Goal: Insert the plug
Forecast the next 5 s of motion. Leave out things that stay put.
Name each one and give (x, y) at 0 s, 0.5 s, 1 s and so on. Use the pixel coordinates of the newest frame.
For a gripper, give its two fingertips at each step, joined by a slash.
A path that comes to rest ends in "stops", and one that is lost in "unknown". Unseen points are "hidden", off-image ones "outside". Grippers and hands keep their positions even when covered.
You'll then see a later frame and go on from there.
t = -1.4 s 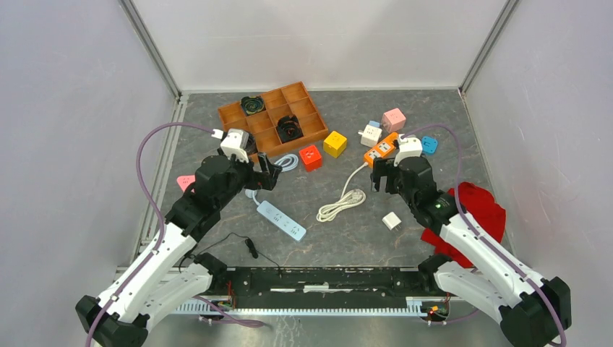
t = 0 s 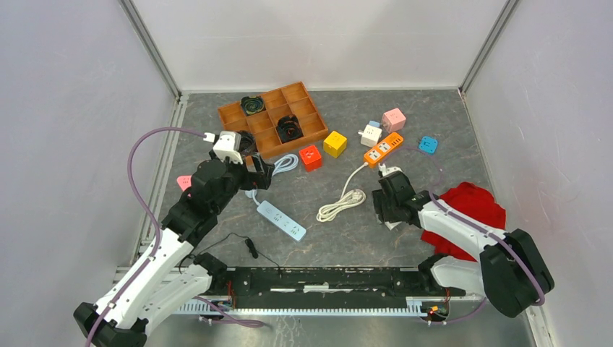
small white plug adapter: (391, 220) (385, 219) (380, 218) (375, 217) (337, 176) (334, 174) (329, 173) (325, 176) (322, 185) (323, 192) (326, 191)
robot's left gripper: (246, 162)/(273, 164) (247, 162)/(273, 164) (247, 162)/(273, 164) (250, 163)/(276, 166) (269, 167)/(288, 167) (303, 169)/(320, 173) (323, 166)/(339, 172) (326, 174)/(333, 180) (323, 186)/(328, 194) (321, 188)/(326, 195) (315, 178)/(327, 197)
robot's right gripper: (379, 218)/(398, 214) (377, 222)/(393, 217) (378, 227)/(390, 223) (364, 208)/(376, 205) (339, 176)/(347, 179) (330, 165)/(335, 171) (328, 163)/(333, 168) (321, 172)/(327, 173) (319, 182)/(327, 179) (320, 189)/(328, 189) (323, 188)/(328, 189)

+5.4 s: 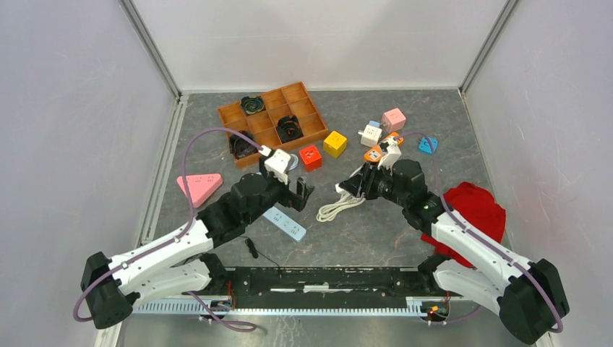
small white plug adapter: (342, 188) (334, 191) (325, 195) (316, 198) hidden hidden hidden hidden hidden hidden hidden
light blue power strip: (282, 220) (283, 221) (285, 221) (289, 221) (293, 221) stops
robot's left gripper: (289, 171)/(313, 185) (253, 178)/(274, 171) (254, 199)/(271, 189) (263, 207)/(274, 199) (267, 211)/(280, 197) (255, 189)/(270, 174) (255, 191)/(272, 178) (257, 193)/(273, 180) (259, 195)/(275, 183) stops
robot's right gripper: (341, 184)/(350, 183) (335, 187)/(344, 180) (321, 196)/(327, 185) (314, 197)/(320, 187) (305, 216)/(312, 205) (299, 223)/(306, 211) (299, 223)/(305, 211) (301, 222)/(307, 210) (315, 241)/(307, 228) (319, 233)/(308, 223) (317, 230)/(305, 222)

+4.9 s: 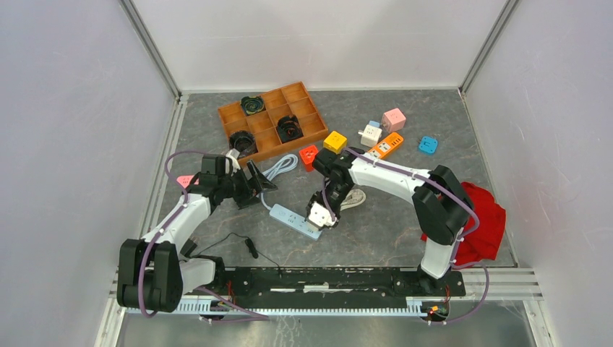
robot's left gripper: (261, 199)/(276, 188) (261, 199)/(276, 188) (261, 199)/(276, 188) (262, 199)/(277, 188) (262, 199)/(277, 188) (262, 199)/(277, 188) (262, 199)/(277, 188) (262, 199)/(277, 187) (261, 197)/(276, 186) (257, 187)/(274, 179) (269, 185)/(289, 184)
robot's right gripper: (317, 230)/(305, 222) (316, 235)/(304, 227) (315, 232)/(303, 225) (315, 230)/(304, 223) (314, 234)/(302, 226) (314, 235)/(303, 227) (313, 238)/(302, 230) (312, 236)/(301, 228) (314, 239)/(292, 221) (303, 213)/(301, 181) (315, 171)/(336, 153)

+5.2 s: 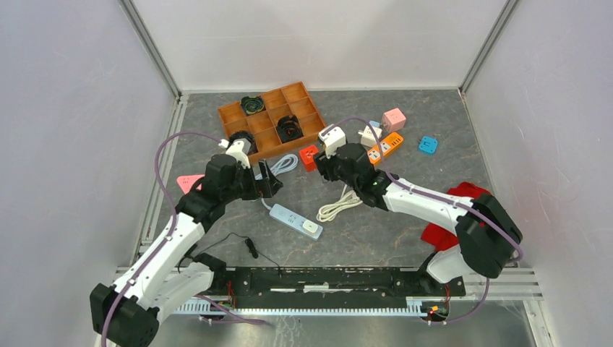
red cube adapter: (310, 157) (310, 157) (310, 157) (310, 157) hidden hidden (333, 171) (337, 170) (337, 170) (335, 169) (332, 168)
robot's left gripper: (258, 185)/(281, 183) (243, 180)/(268, 177) (242, 180)/(266, 177) (246, 182)/(269, 178) (259, 190)/(281, 184) (271, 173)/(289, 165) (276, 169)/(298, 165) (309, 160)/(333, 163) (319, 163)/(341, 171) (326, 167)/(341, 174) (318, 164)/(334, 171)
robot's right gripper: (317, 165)/(332, 155) (304, 165)/(324, 152) (302, 163)/(319, 151) (303, 160)/(318, 149) (320, 168)/(327, 161) (318, 167)/(327, 154) (333, 155)/(357, 142) (364, 152)/(389, 149) (369, 156)/(392, 154) (369, 160)/(391, 159) (356, 163)/(372, 163)

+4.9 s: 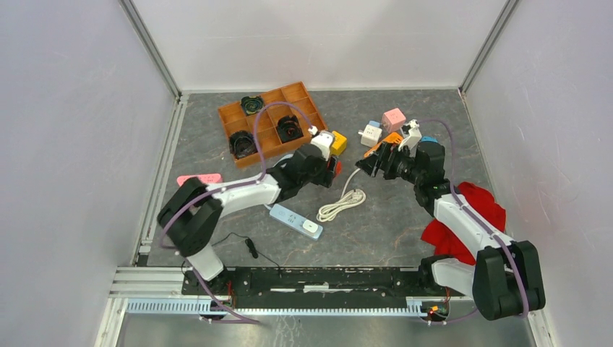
red cube adapter: (331, 168) (332, 166) (332, 166) (331, 167) (332, 166) (316, 180) (296, 204) (291, 211) stops
robot's left gripper: (319, 166)/(335, 173) (321, 164)/(337, 173) (324, 166)/(339, 176) (314, 164)/(336, 177) (273, 158)/(296, 156) (250, 169)/(267, 160) (254, 175)/(270, 166) stops
robot's right gripper: (357, 163)/(374, 163) (345, 157)/(356, 159) (332, 167)/(341, 170) (334, 165)/(341, 167) (336, 164)/(345, 159) (315, 184)/(324, 173) (289, 212)/(297, 196) (287, 216)/(294, 199) stops

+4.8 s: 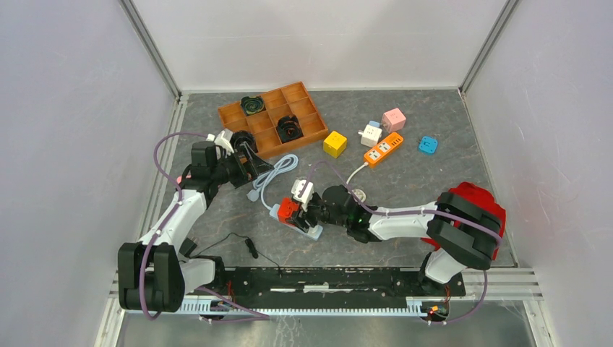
robot's left gripper: (257, 175)/(272, 167) (258, 182)/(272, 174) (263, 192)/(276, 184) (274, 198)/(285, 192) (275, 205)/(286, 199) (275, 201)/(286, 195) (275, 202)/(285, 197) (271, 200)/(284, 193) (244, 187)/(265, 176) (200, 218)/(213, 195) (181, 242)/(186, 217)
robot's right gripper: (287, 218)/(294, 201) (286, 217)/(294, 201) (285, 215)/(294, 200) (288, 218)/(297, 203) (288, 219)/(299, 201) (287, 213)/(300, 194) (289, 210)/(294, 202) (290, 211)/(298, 200) (294, 203)/(313, 182) (309, 198)/(331, 180) (312, 199)/(334, 180)

